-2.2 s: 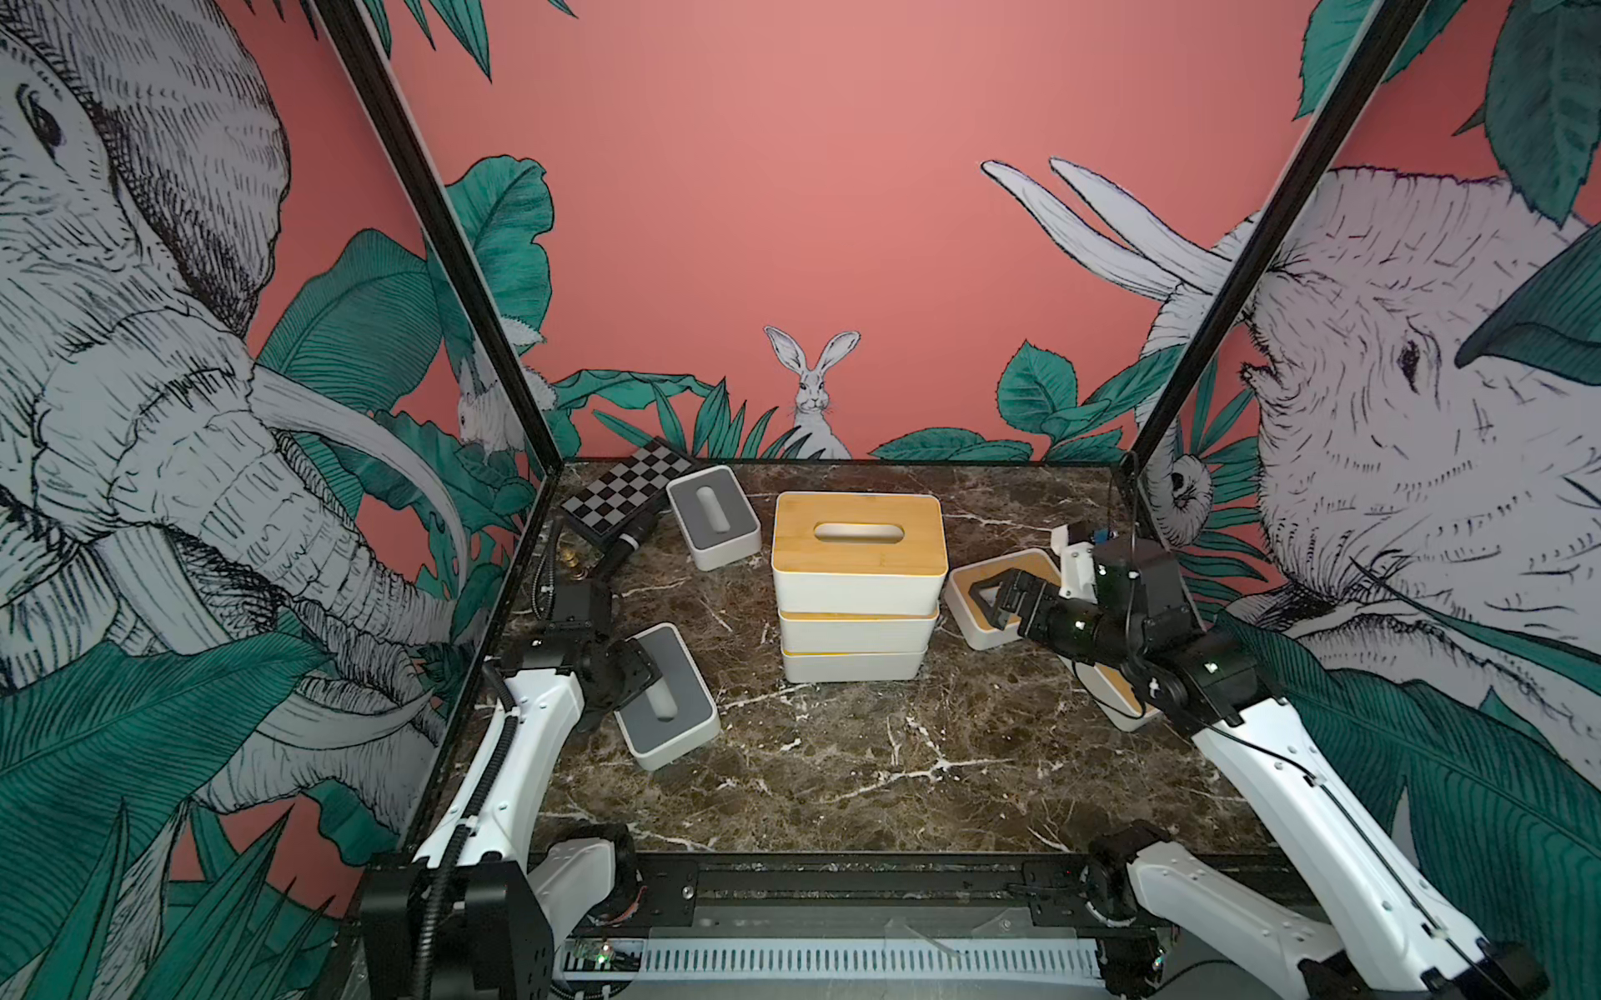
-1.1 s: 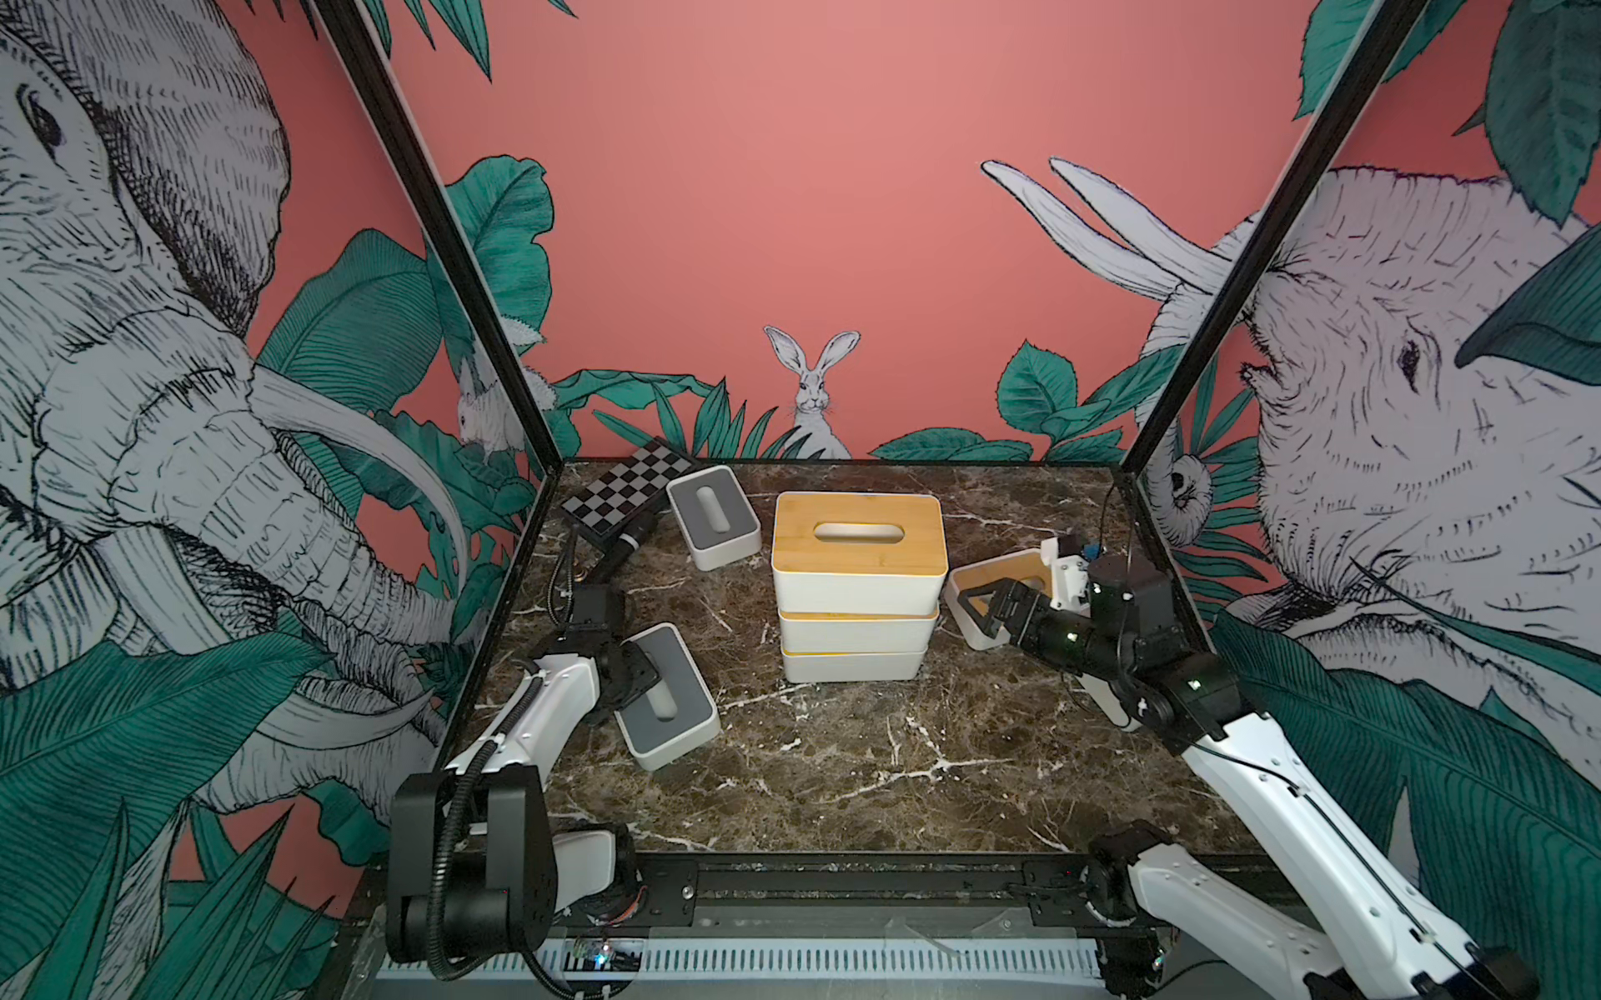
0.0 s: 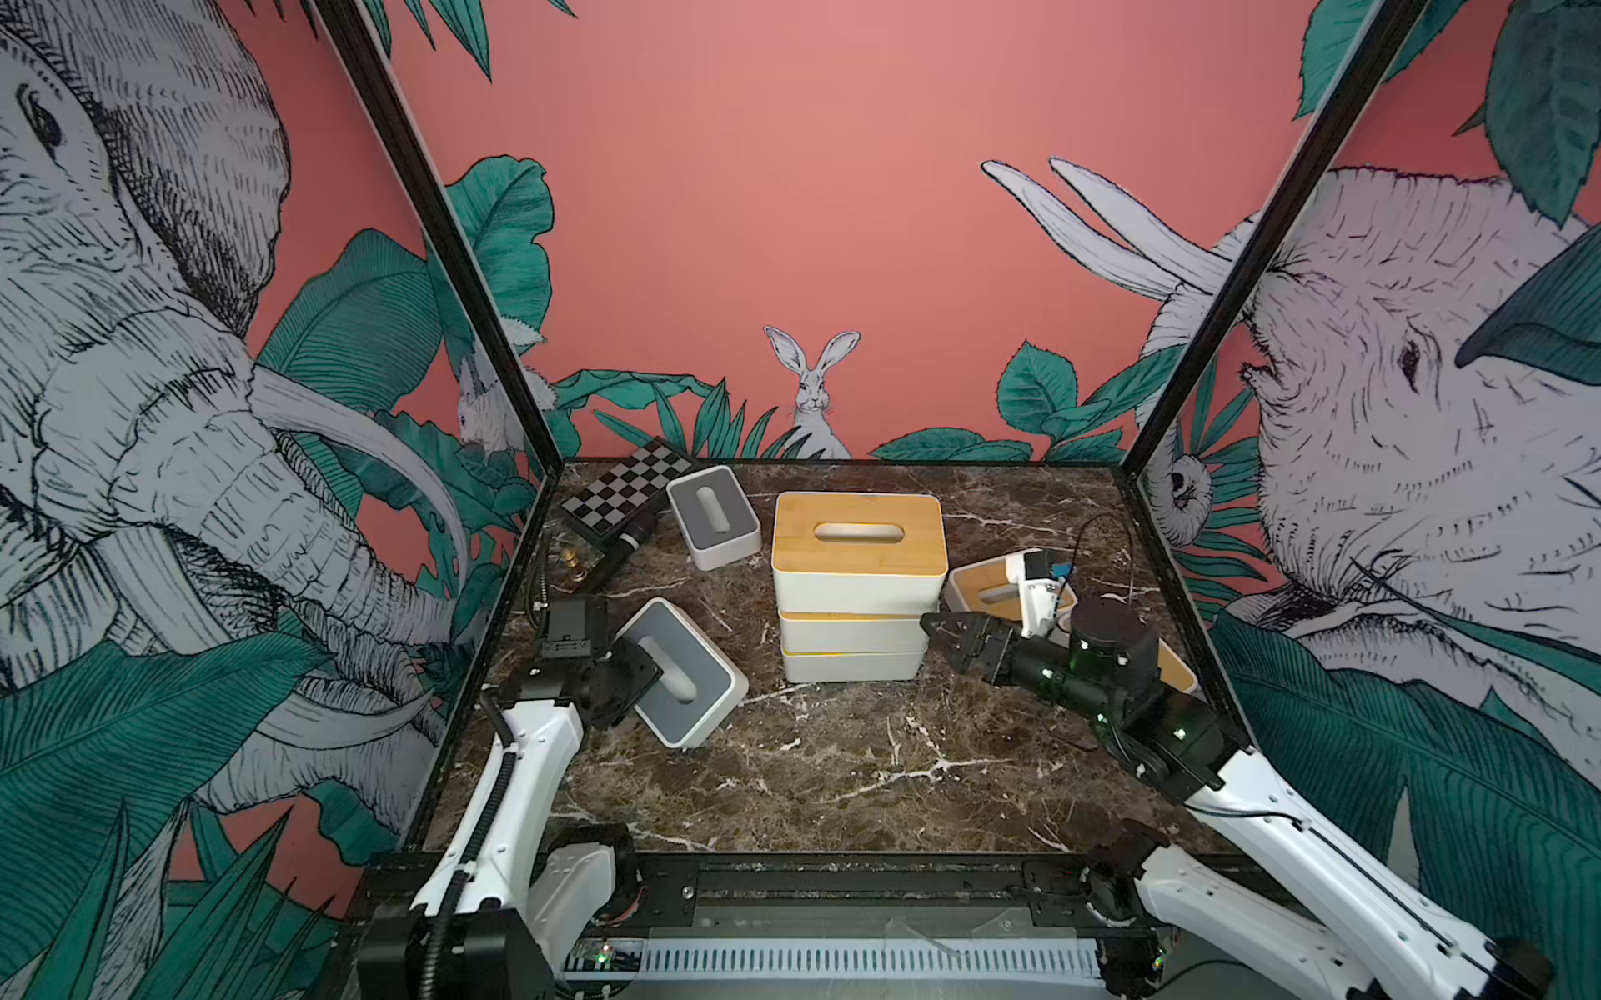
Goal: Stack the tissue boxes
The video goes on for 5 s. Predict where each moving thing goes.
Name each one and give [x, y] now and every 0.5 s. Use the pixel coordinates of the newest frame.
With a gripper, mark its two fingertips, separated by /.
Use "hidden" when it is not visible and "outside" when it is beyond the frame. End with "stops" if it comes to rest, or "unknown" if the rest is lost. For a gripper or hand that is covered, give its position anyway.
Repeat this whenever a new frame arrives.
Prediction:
white tissue box with grey lid: [678, 672] [675, 620] [672, 568] [672, 547] [674, 547] [708, 532] [797, 488] [865, 467] [862, 492] stops
robot's left gripper: [633, 693]/[656, 667] [621, 626]/[638, 596] [625, 577]/[636, 546] [636, 569]/[648, 538] [634, 571]/[646, 540] [635, 572]/[655, 524] [591, 565]/[633, 515] [605, 584]/[651, 536] [608, 590]/[654, 543] stops
robot's right gripper: [922, 620]/[960, 625] [861, 613]/[900, 594] [738, 571]/[782, 546] [708, 573]/[746, 555] [713, 571]/[742, 557] [725, 565]/[755, 552] [855, 488]/[881, 489] [918, 461]/[930, 481] [918, 477]/[929, 499] [915, 483]/[925, 506] [918, 485]/[931, 514]

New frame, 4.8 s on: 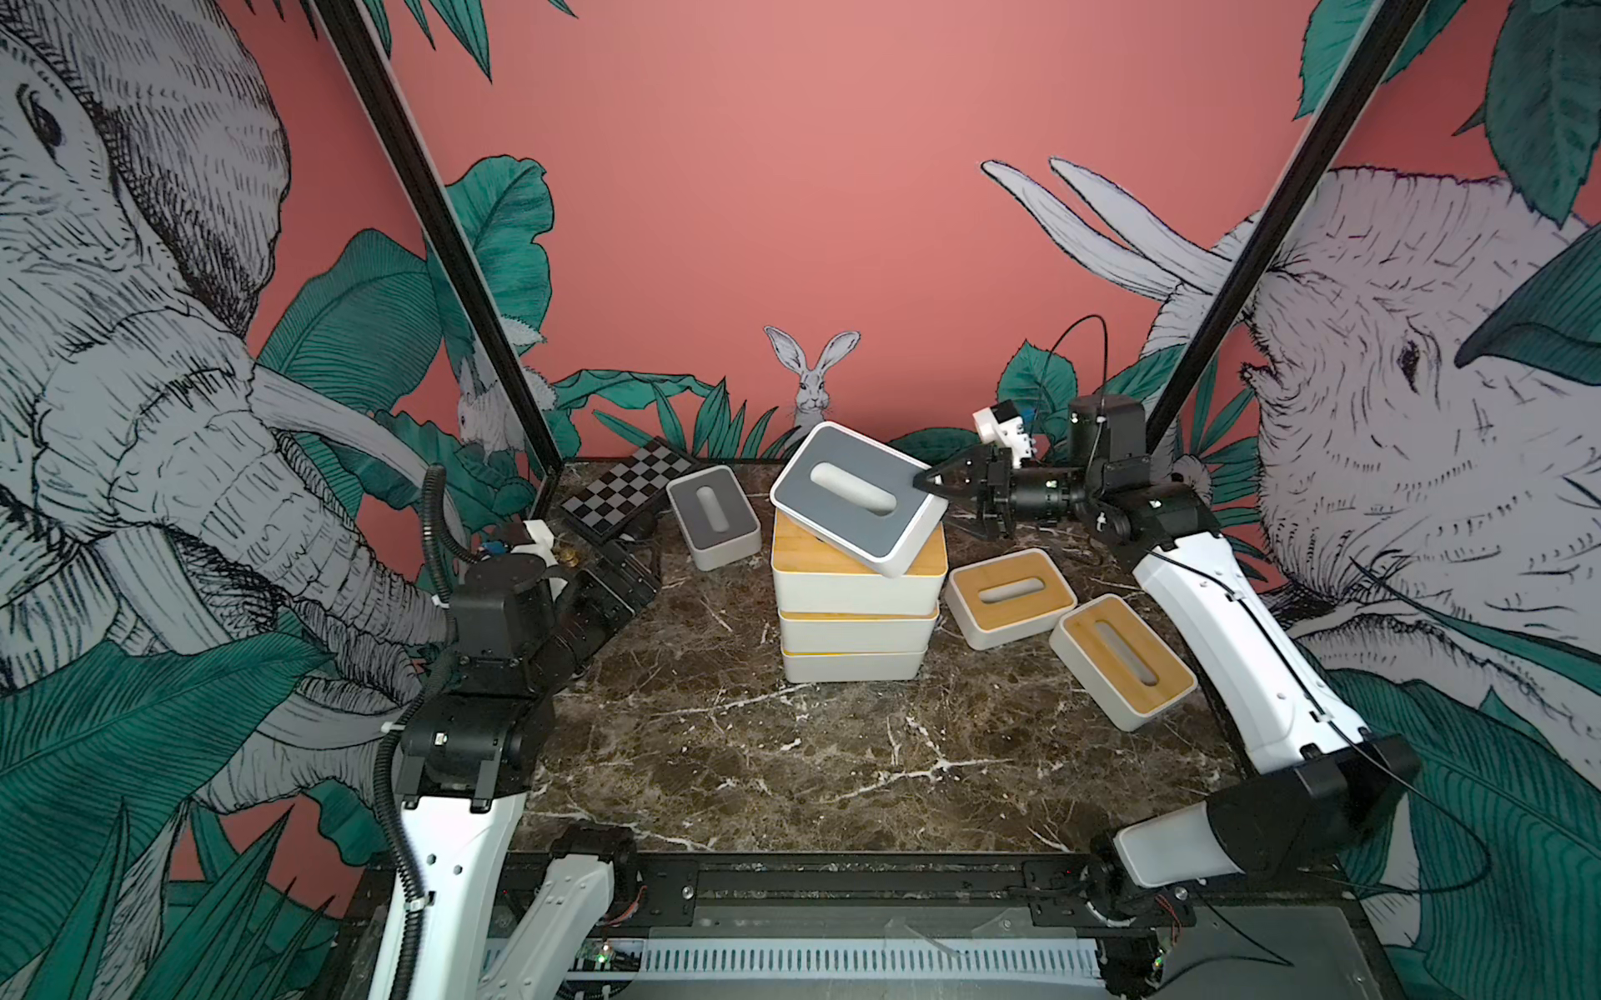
robot's left gripper: [612, 592]/[658, 545] [617, 592]/[662, 545] [642, 566]/[684, 526] [729, 475]/[769, 447] [794, 455]/[835, 432] [802, 455]/[840, 431] [787, 462]/[829, 440] [793, 470]/[835, 446] [793, 477]/[835, 452] [789, 492]/[830, 468] [791, 497]/[833, 471]
robot's right gripper: [917, 481]/[928, 508] [928, 482]/[942, 514] [948, 471]/[976, 502] [955, 504]/[988, 529] [924, 488]/[955, 517] [917, 480]/[947, 510] [917, 479]/[947, 510] [928, 484]/[957, 511] [911, 485]/[941, 513] [910, 478]/[941, 507] [905, 464]/[937, 495]

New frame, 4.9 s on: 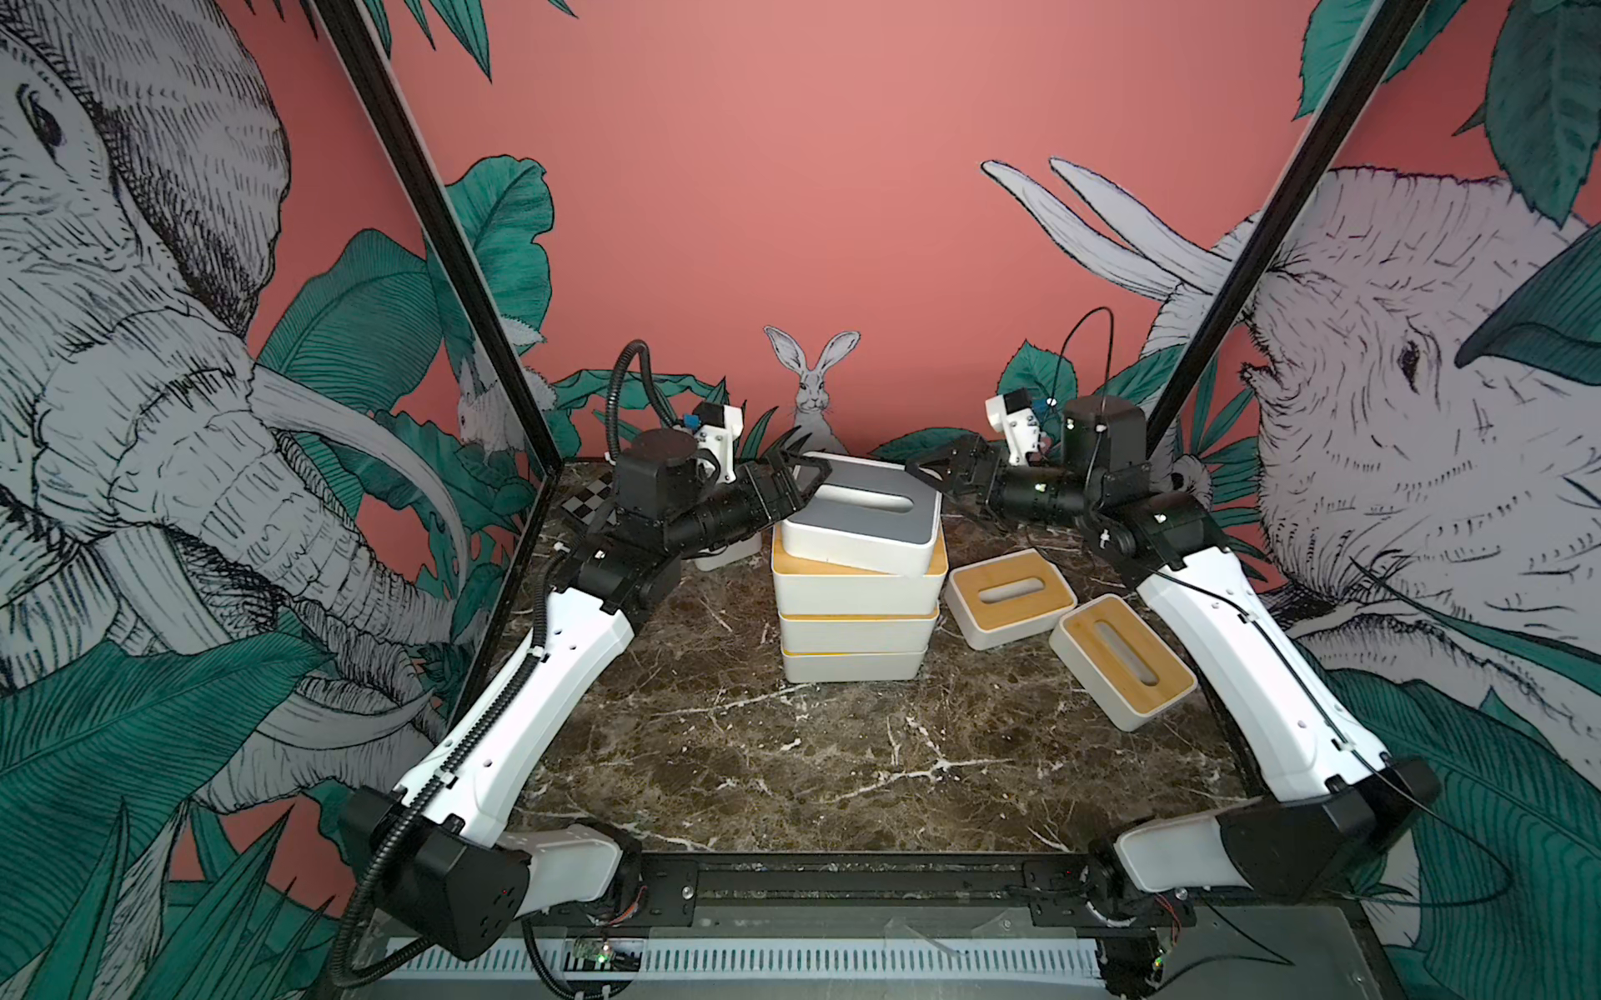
robot's left gripper: [790, 494]/[832, 469] [791, 503]/[833, 478] [791, 505]/[833, 479] [790, 507]/[833, 482] [722, 485]/[773, 464] [631, 561]/[699, 550] [638, 572]/[708, 564] [647, 578]/[716, 572] stops
robot's right gripper: [906, 466]/[937, 497] [903, 461]/[935, 491] [903, 459]/[935, 490] [903, 459]/[935, 490] [956, 447]/[998, 476] [1079, 577]/[1142, 619] [1097, 627]/[1112, 696] [1124, 630]/[1116, 693] [1122, 640]/[1111, 697] [1123, 644]/[1110, 700] [1119, 657]/[1108, 704]

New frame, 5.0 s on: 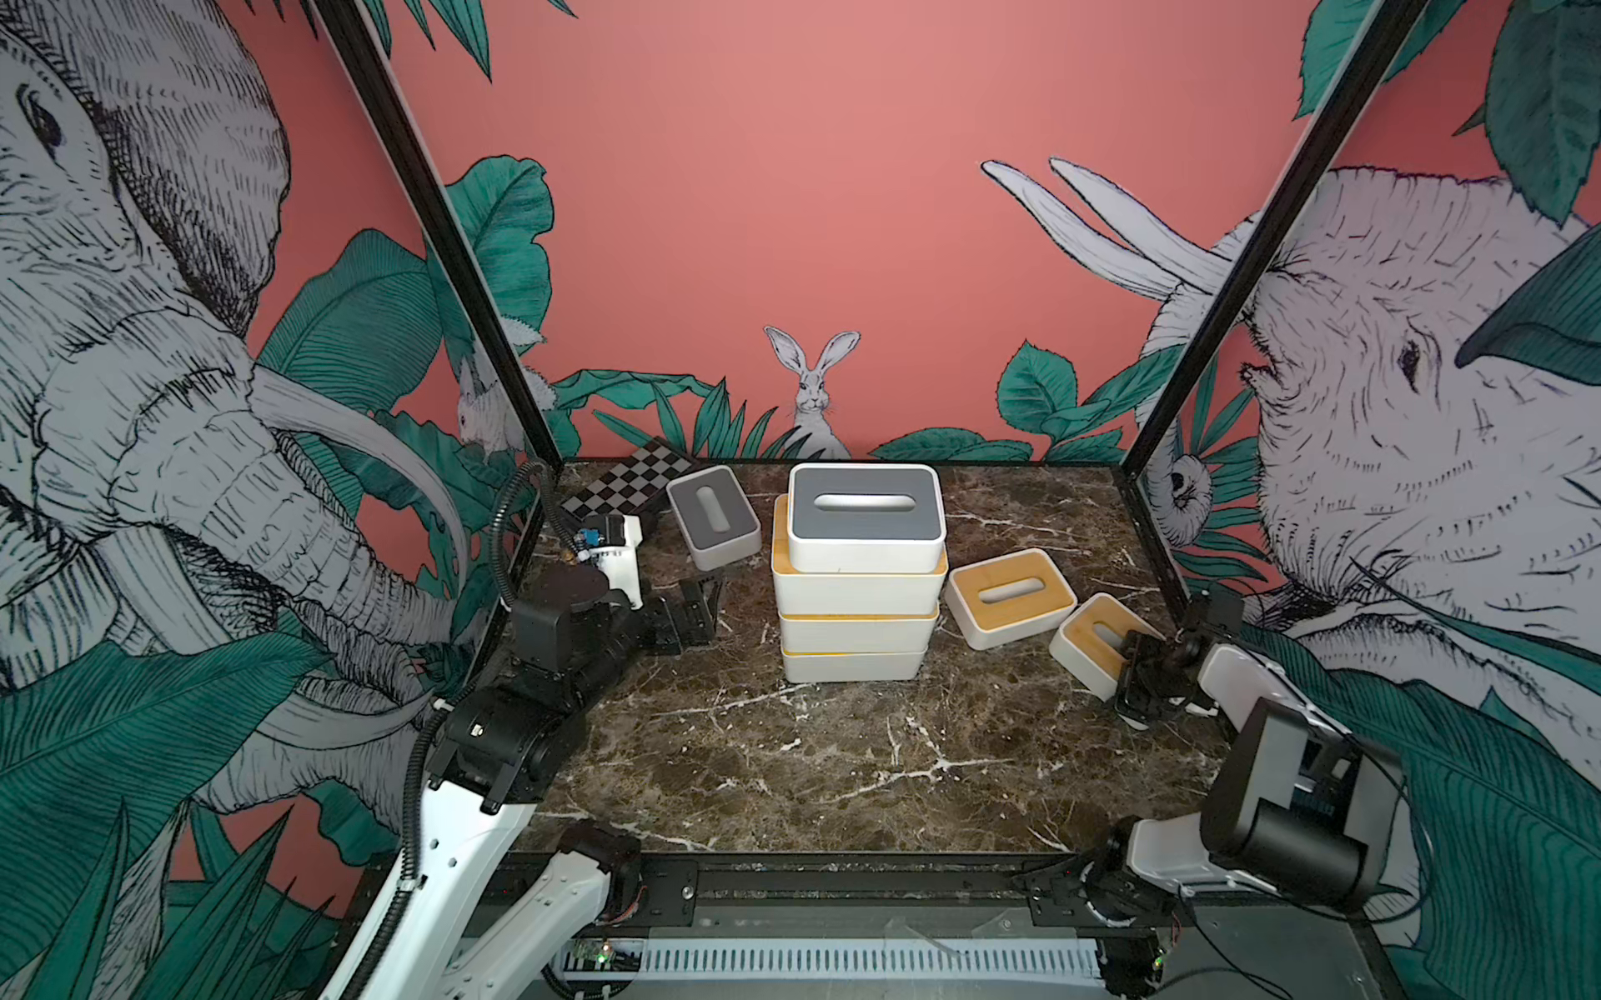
white tissue box with wooden lid: [1121, 660] [1115, 660] [1107, 660] [1100, 660] [1075, 664] [1048, 668] [1035, 671] [1024, 672] stops
robot's left gripper: [651, 582]/[719, 577] [667, 597]/[729, 589] [690, 618]/[740, 606] [703, 640]/[745, 627] [750, 674]/[794, 672] [862, 715]/[921, 740] [934, 718]/[991, 748] [959, 711]/[1016, 739] [950, 698]/[1007, 721] [965, 694]/[1007, 710] [970, 692]/[1006, 707]
robot's right gripper: [1119, 657]/[1108, 704] [1118, 668]/[1112, 702] [1114, 671]/[1110, 703] [1104, 671]/[1100, 703] [1093, 674]/[1091, 707] [1055, 678]/[1057, 712] [1046, 675]/[1047, 709] [1037, 679]/[1038, 714] stops

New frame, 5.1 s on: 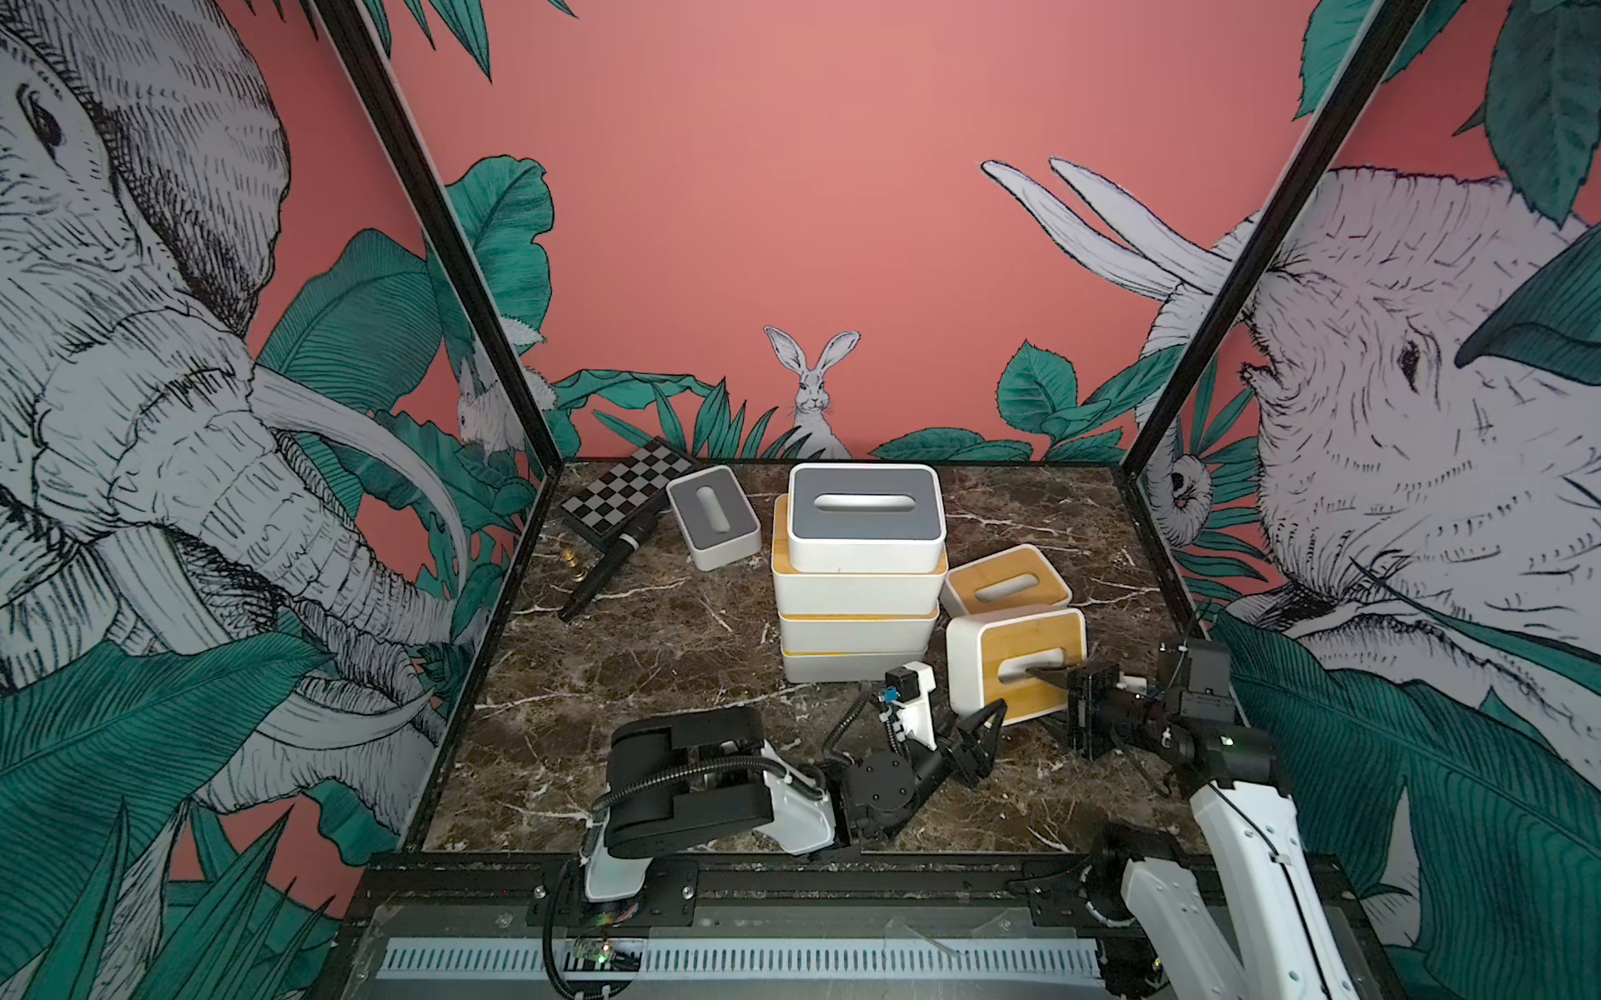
white tissue box with wooden lid: [1018, 667] [1016, 672] [1014, 677] [1050, 664] [1046, 599] [974, 515] [879, 440] [868, 422] [887, 435] [883, 453] [879, 462]
robot's left gripper: [970, 691]/[1006, 706] [968, 694]/[1003, 708] [963, 693]/[997, 707] [992, 697]/[1028, 720] [989, 626]/[1032, 655] [889, 532]/[938, 550] [791, 470]/[835, 464] [812, 456]/[840, 430] [824, 463]/[848, 433] [821, 481]/[844, 448] [816, 489]/[839, 456]
robot's right gripper: [1029, 672]/[1029, 707] [1027, 662]/[1027, 715] [1051, 607]/[1054, 670] [1099, 560]/[1101, 603] [1153, 523]/[1141, 540] [1147, 519]/[1137, 542] [1104, 547]/[1112, 569] [1072, 578]/[1101, 597] [977, 618]/[1028, 604] stops

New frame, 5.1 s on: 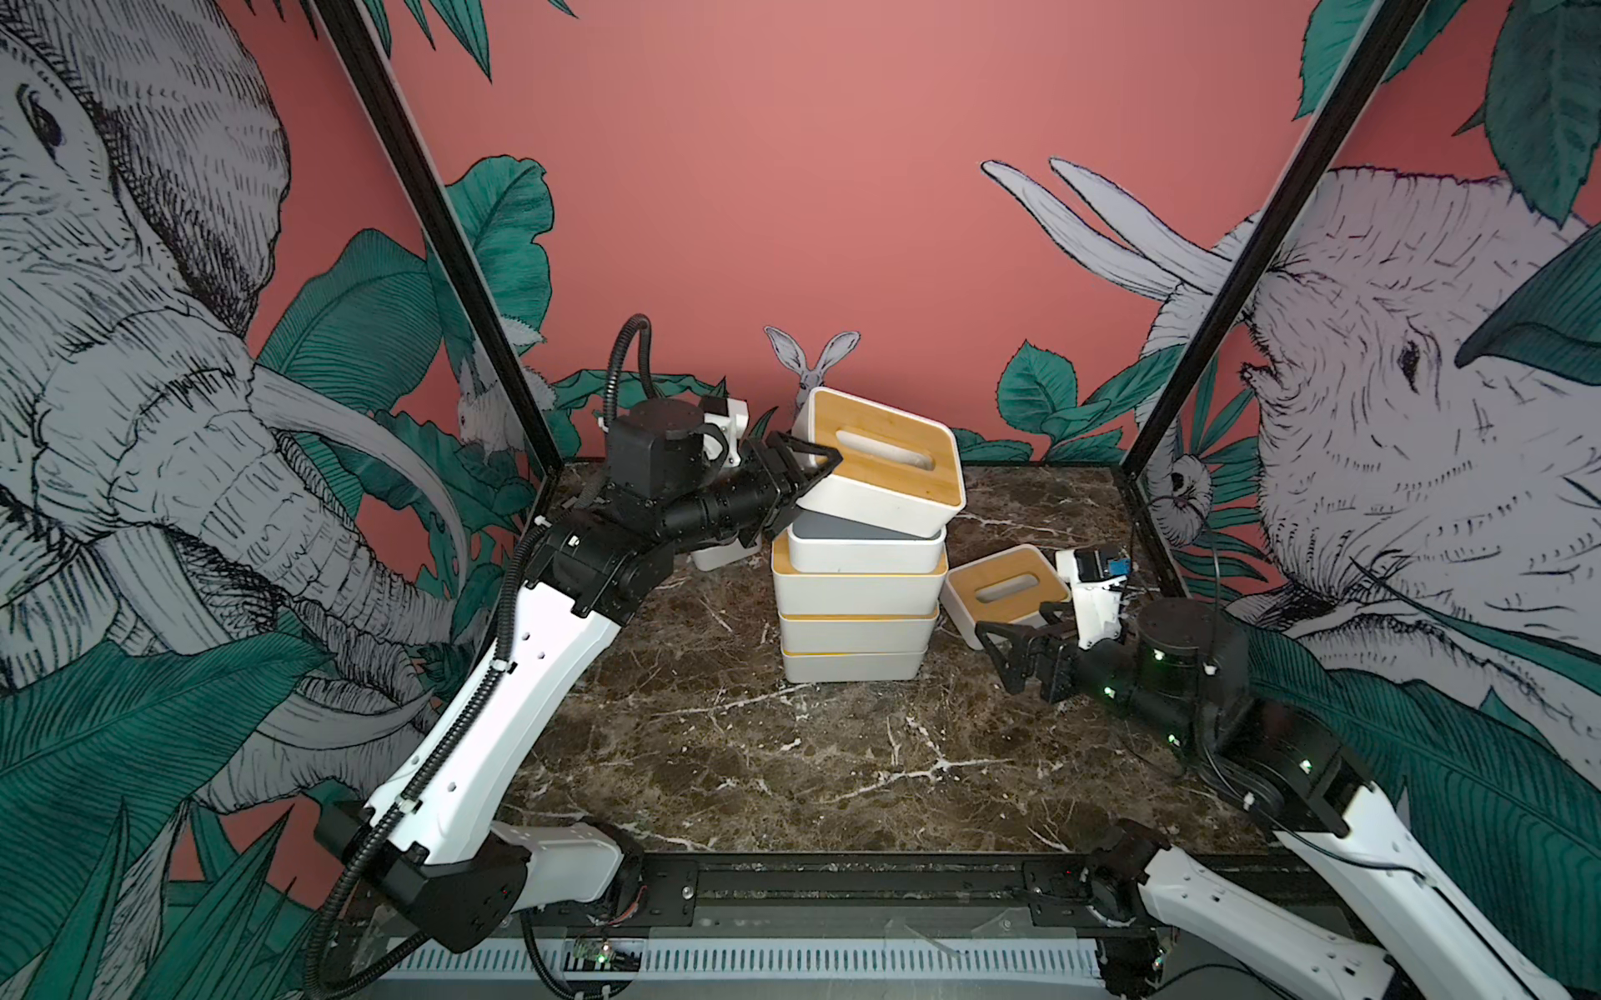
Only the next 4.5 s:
robot's left gripper: [815, 489]/[837, 456] [807, 489]/[835, 451] [791, 502]/[828, 458] [783, 512]/[824, 471] [777, 517]/[824, 478] [737, 494]/[789, 458] [763, 497]/[815, 461] [779, 493]/[830, 457] [788, 489]/[841, 455] [732, 477]/[789, 444]
robot's right gripper: [975, 626]/[1036, 608] [972, 622]/[1033, 607] [969, 618]/[1030, 604] [967, 606]/[1029, 593] [966, 596]/[1028, 583] [973, 566]/[1041, 557] [972, 528]/[1043, 533] [952, 528]/[1019, 536] [950, 526]/[1015, 535] [989, 516]/[1056, 531]

